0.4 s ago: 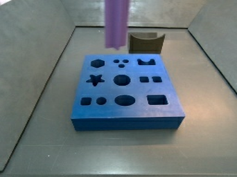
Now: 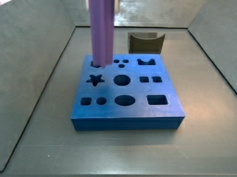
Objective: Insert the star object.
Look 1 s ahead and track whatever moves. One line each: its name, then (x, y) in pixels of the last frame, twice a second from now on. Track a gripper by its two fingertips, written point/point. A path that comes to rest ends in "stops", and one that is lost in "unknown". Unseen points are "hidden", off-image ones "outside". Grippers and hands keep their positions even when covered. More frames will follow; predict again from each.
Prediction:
purple star-shaped peg: (102, 31) (95, 48) (87, 54)
blue board with shaped holes: (126, 92) (126, 92) (119, 92)
robot gripper: (88, 10)/(117, 13) (83, 35)/(108, 40) (76, 47)/(99, 51)

